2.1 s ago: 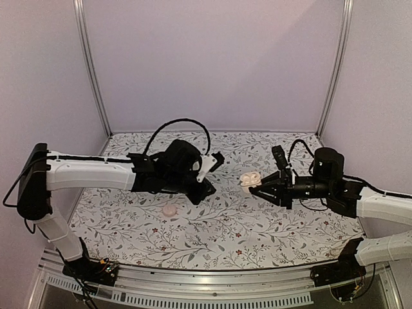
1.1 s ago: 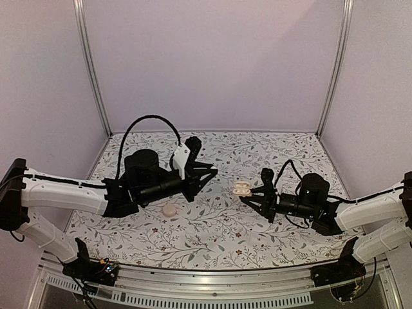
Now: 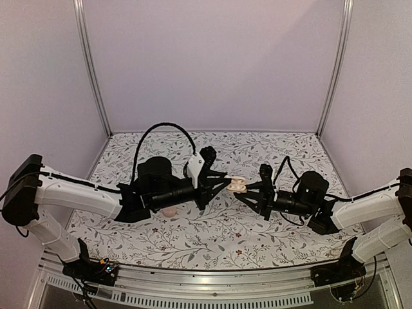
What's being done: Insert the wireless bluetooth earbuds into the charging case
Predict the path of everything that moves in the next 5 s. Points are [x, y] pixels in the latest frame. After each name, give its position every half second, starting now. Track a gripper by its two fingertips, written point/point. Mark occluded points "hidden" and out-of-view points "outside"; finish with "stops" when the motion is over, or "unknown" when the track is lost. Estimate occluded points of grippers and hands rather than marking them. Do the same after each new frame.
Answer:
robot's left gripper: [227, 177]/[230, 180] [229, 177]/[232, 181] [230, 177]/[233, 180] [231, 177]/[234, 180] [230, 175]/[232, 179] [230, 175]/[233, 179] [230, 175]/[233, 179] [229, 173]/[232, 177] [229, 171]/[233, 177] [227, 169]/[233, 178] [216, 165]/[224, 175]
robot's right gripper: [236, 196]/[238, 190] [236, 197]/[238, 191] [235, 196]/[237, 190] [235, 196]/[237, 190] [236, 194]/[237, 188] [236, 194]/[237, 188] [235, 193]/[236, 188] [235, 192]/[237, 187] [235, 190]/[236, 185] [235, 188]/[236, 183] [234, 183]/[236, 178]

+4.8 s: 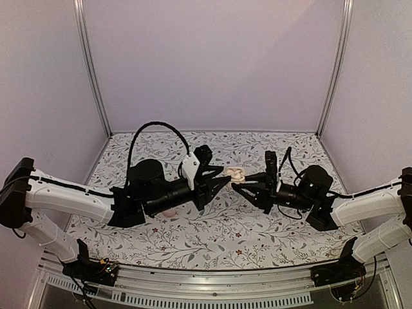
open pale pink charging case: [235, 176] [236, 181] [240, 196] [245, 200] [241, 200] [239, 200] [238, 200] [238, 200] [238, 200] [236, 197] [237, 200]
white earbud: [233, 174] [234, 180] [238, 195] [244, 199] [240, 200] [238, 200] [238, 200] [238, 200] [237, 200] [233, 199] [233, 204]
robot's left gripper: [224, 170]/[230, 179] [204, 175]/[211, 183] [204, 191]/[211, 198] [206, 192]/[212, 198] [221, 196]/[224, 201] [229, 193]/[233, 196] [231, 197]/[235, 199] [232, 198]/[235, 200] [232, 197]/[234, 198] [229, 179]/[230, 182] [226, 191]/[226, 195]
robot's right gripper: [234, 186]/[236, 181] [235, 189]/[238, 185] [239, 207]/[242, 203] [244, 206]/[248, 202] [240, 207]/[244, 203] [236, 208]/[240, 203] [236, 208]/[239, 203] [235, 208]/[239, 203] [235, 207]/[238, 202] [236, 208]/[239, 202] [239, 215]/[239, 207]

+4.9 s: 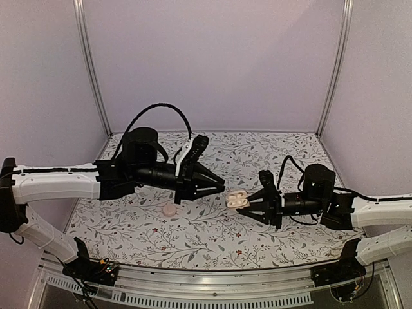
open pale pink charging case: [238, 200] [236, 206] [236, 212] [236, 214] [236, 215] [236, 216] [236, 216] [235, 214] [232, 209] [238, 199] [243, 195]
white earbud: [233, 203] [232, 210] [231, 216] [231, 218] [232, 218] [232, 219] [232, 220] [231, 217] [228, 212] [234, 201] [239, 196]
robot's left gripper: [224, 185]/[224, 189] [232, 202]/[232, 207] [234, 203]/[234, 209] [234, 207]/[233, 212] [234, 212]/[233, 217] [234, 213]/[233, 219] [234, 216]/[233, 222] [235, 212]/[232, 224] [231, 199]/[228, 216] [199, 170]/[204, 183] [199, 215]/[204, 221]
robot's right gripper: [239, 212]/[240, 204] [239, 219]/[237, 211] [239, 225]/[237, 218] [239, 224]/[237, 218] [240, 227]/[237, 220] [240, 227]/[237, 221] [241, 228]/[237, 221] [241, 228]/[236, 222] [237, 224]/[234, 217] [241, 208]/[240, 202] [254, 194]/[254, 188]

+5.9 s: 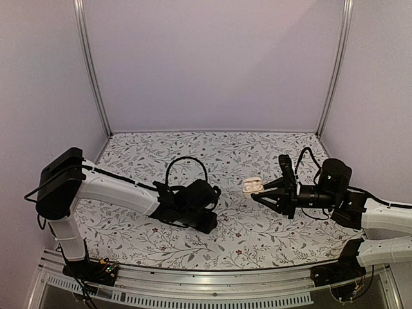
open pale pink charging case: [252, 187] [253, 187] [253, 187] [253, 187] [252, 187] [253, 187] [253, 187] [253, 187] [252, 187] [247, 182] [238, 171]
white earbud: [248, 187] [249, 187] [249, 187] [249, 187] [249, 187] [249, 187] [249, 187] [249, 187] [248, 187] [243, 182] [234, 171]
robot's left gripper: [209, 223]/[216, 225] [204, 224]/[212, 227] [201, 220]/[206, 223] [197, 217]/[202, 220] [200, 213]/[208, 216] [198, 217]/[205, 217] [202, 216]/[208, 217] [203, 216]/[208, 217] [203, 216]/[207, 217] [202, 184]/[206, 185] [207, 145]/[211, 146]
robot's right gripper: [254, 197]/[255, 191] [254, 197]/[255, 191] [254, 197]/[255, 191] [254, 197]/[255, 191] [254, 197]/[255, 191] [255, 197]/[255, 191] [255, 197]/[255, 191] [255, 197]/[255, 191] [254, 197]/[255, 192] [248, 192]/[249, 187] [238, 181]/[240, 176]

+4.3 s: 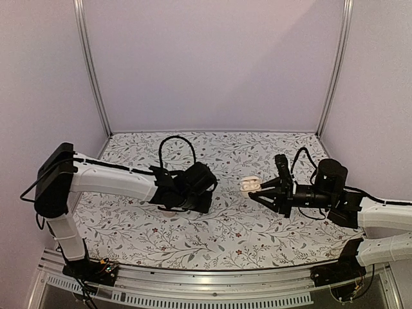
open pale pink charging case: [250, 186] [241, 175] [234, 169] [231, 167] [232, 166] [241, 163] [256, 162] [257, 164] [258, 166] [260, 166] [261, 167]
white earbud: [247, 186] [237, 175] hidden hidden hidden [238, 162] [253, 160] [254, 162] [255, 164] [256, 164] [258, 165]
robot's left gripper: [202, 201]/[206, 202] [202, 150]/[206, 151] [222, 153]/[226, 155] [229, 155]/[233, 157] [230, 155]/[235, 158] [210, 149]/[214, 151] [202, 208]/[205, 209] [197, 226]/[200, 227] [199, 229]/[207, 233] [200, 230]/[209, 235] [195, 232]/[202, 237]
robot's right gripper: [252, 195]/[253, 190] [242, 187]/[244, 182] [232, 177]/[233, 172] [227, 174]/[229, 169] [225, 174]/[227, 170] [245, 176]/[248, 173] [254, 172]/[257, 169] [255, 173]/[258, 170] [256, 174]/[259, 171] [259, 176]/[262, 172] [260, 175]/[263, 171]

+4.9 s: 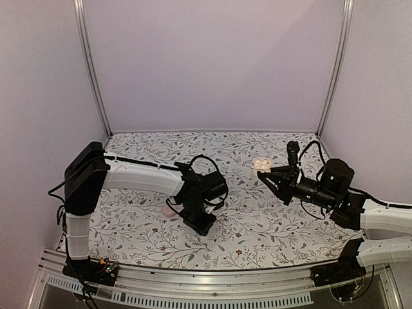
open pale pink charging case: [261, 167] [261, 167] [261, 167] [261, 167] [261, 167] [261, 167] [259, 169] [252, 169] [242, 162] [240, 157] [241, 156]
white earbud: [258, 165] [258, 165] [258, 165] [258, 165] [258, 165] [258, 165] [256, 167] [249, 167] [239, 162] [236, 158] hidden
robot's left gripper: [198, 231]/[204, 236] [197, 232]/[202, 237] [197, 232]/[203, 237] [199, 231]/[204, 235] [199, 231]/[205, 236] [200, 232]/[203, 234] [203, 216]/[206, 219] [206, 167]/[210, 169] [224, 133]/[228, 134] [240, 141]/[243, 143] [244, 143]/[247, 145]
robot's right gripper: [260, 175]/[263, 171] [260, 175]/[263, 171] [260, 175]/[263, 172] [260, 175]/[263, 172] [260, 176]/[263, 172] [259, 176]/[262, 172] [259, 177]/[262, 173] [253, 181]/[255, 177] [240, 171]/[242, 166] [236, 166]/[239, 160] [237, 162]/[240, 156]

